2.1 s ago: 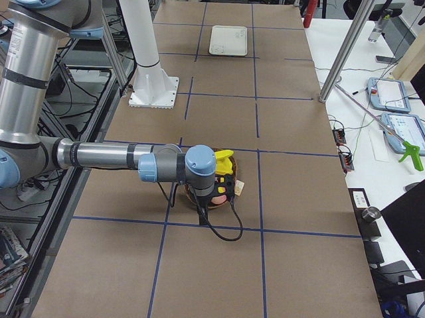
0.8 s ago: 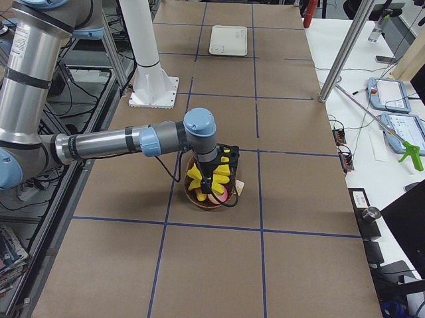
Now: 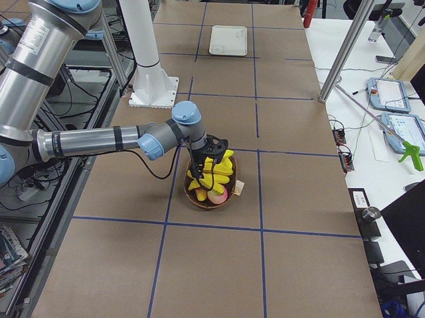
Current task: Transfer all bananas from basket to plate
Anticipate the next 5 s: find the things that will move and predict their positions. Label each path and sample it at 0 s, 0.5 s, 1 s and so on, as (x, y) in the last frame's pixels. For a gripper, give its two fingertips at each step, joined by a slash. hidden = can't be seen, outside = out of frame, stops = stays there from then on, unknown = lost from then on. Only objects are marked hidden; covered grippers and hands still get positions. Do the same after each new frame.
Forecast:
yellow banana: (208, 182) (208, 182) (208, 182) (208, 182) (208, 181) (208, 168) (210, 152) (221, 131) (232, 111) (236, 96) (234, 85)
robot's left gripper: outside outside outside outside outside outside outside outside outside (248, 3)/(245, 8) (250, 17)/(249, 19)
robot's right gripper: (210, 160)/(201, 177) (204, 164)/(194, 180) (198, 168)/(190, 183) (196, 170)/(189, 183) (195, 176)/(190, 184) (196, 172)/(193, 178) (194, 151)/(191, 157) (202, 122)/(201, 129) (218, 106)/(217, 113) (222, 94)/(222, 101) (220, 82)/(220, 89)

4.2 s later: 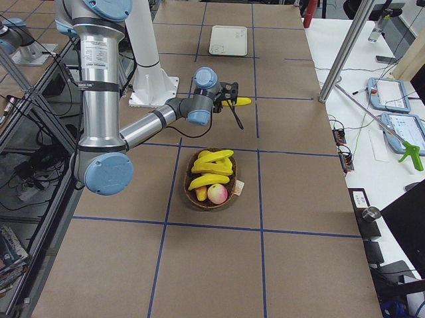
yellow banana: (237, 102) (235, 92) (234, 81) (232, 71) (232, 67) (232, 65) (231, 64) stops
robot's left gripper: outside/(242, 0) (249, 10)/(247, 14) (249, 23)/(249, 23) (244, 37)/(246, 36) (238, 52)/(241, 51) (233, 62)/(237, 61) (232, 66)/(235, 66) stops
robot's right gripper: (222, 100)/(221, 108) (222, 88)/(221, 95) (220, 78)/(219, 84) (219, 69)/(219, 76) (219, 65)/(219, 72) (219, 64)/(219, 70) (219, 63)/(218, 70) (219, 63)/(218, 70) (218, 63)/(218, 70) (219, 60)/(218, 72) (219, 57)/(218, 73)

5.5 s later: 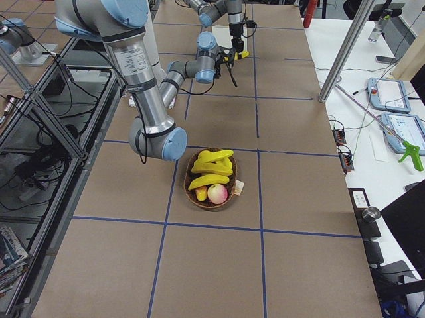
yellow banana: (237, 56) (233, 46) (229, 36) (226, 25) (229, 22) (231, 24) (233, 27) stops
robot's left gripper: (239, 59)/(241, 60) (236, 46)/(238, 48) (233, 37)/(235, 39) (235, 24)/(237, 26) (237, 22)/(239, 24) (237, 24)/(239, 26) (238, 27)/(240, 28) (236, 24)/(242, 28) (238, 21)/(243, 24) stops
robot's right gripper: (222, 60)/(220, 75) (228, 71)/(224, 86) (225, 88)/(224, 102) (225, 111)/(227, 126) (223, 133)/(228, 149) (220, 139)/(226, 156) (220, 139)/(226, 156) (220, 139)/(225, 156) (221, 137)/(225, 154) (219, 135)/(221, 152) (213, 138)/(217, 153)

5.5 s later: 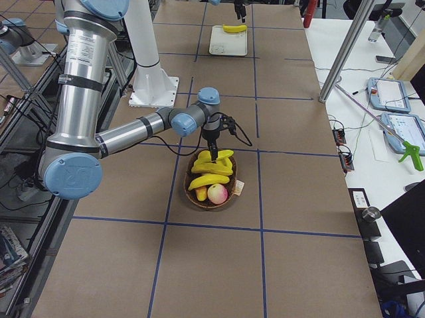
yellow banana: (214, 156) (214, 156) (214, 154) (213, 149) (212, 143) (214, 132) (221, 118) (227, 103) (226, 92) (226, 81) (225, 70)
robot's left gripper: (239, 20)/(244, 23) (239, 20)/(244, 23) (239, 20)/(243, 23) (239, 20)/(243, 23) (239, 21)/(244, 24) (239, 23)/(243, 25) (243, 25)/(244, 26) (243, 35)/(246, 34) (240, 48)/(244, 45) (234, 60)/(239, 58) (231, 67)/(235, 65)
robot's right gripper: (210, 146)/(214, 160) (209, 151)/(213, 162) (210, 153)/(212, 161) (210, 153)/(212, 159) (209, 144)/(211, 150) (211, 131)/(212, 137) (216, 117)/(217, 124) (221, 101)/(221, 108) (221, 86)/(221, 93) (218, 74)/(218, 81) (217, 68)/(217, 75)

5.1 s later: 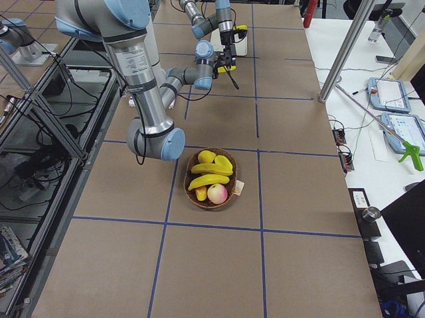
yellow banana: (225, 69) (225, 68) (225, 68) (225, 67) (226, 63) (227, 60) (229, 55) (232, 42) (235, 31) stops
robot's left gripper: (231, 67)/(235, 66) (229, 71)/(233, 70) (230, 72)/(232, 71) (230, 71)/(232, 70) (231, 70)/(233, 70) (237, 67)/(239, 67) (237, 55)/(239, 57) (241, 40)/(244, 42) (245, 27)/(249, 29) stops
robot's right gripper: (217, 68)/(217, 74) (217, 66)/(217, 72) (217, 66)/(218, 73) (218, 65)/(218, 73) (219, 60)/(219, 76) (218, 65)/(218, 80) (218, 69)/(216, 84) (219, 81)/(219, 94) (220, 92)/(221, 105) (218, 95)/(220, 109) (218, 95)/(220, 109)

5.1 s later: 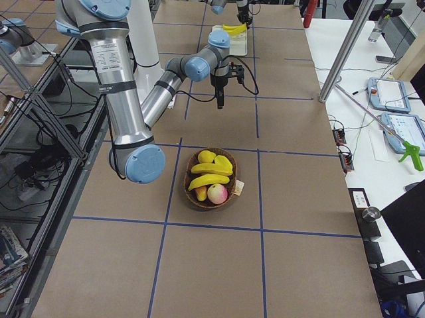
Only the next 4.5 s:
yellow banana: (212, 169) (212, 169) (212, 169) (212, 169) (212, 169) (212, 169) (212, 169) (213, 166) (214, 162) (215, 158)
robot's left gripper: (245, 28)/(248, 30) (243, 27)/(249, 29) (244, 21)/(252, 22) (239, 28)/(245, 30) stops
robot's right gripper: (218, 95)/(220, 109) (218, 94)/(220, 108) (216, 104)/(219, 118) (205, 129)/(210, 143) (204, 146)/(205, 162) (200, 155)/(199, 170) (199, 162)/(197, 176) (200, 165)/(199, 177) (200, 168)/(200, 174) (202, 154)/(201, 161)

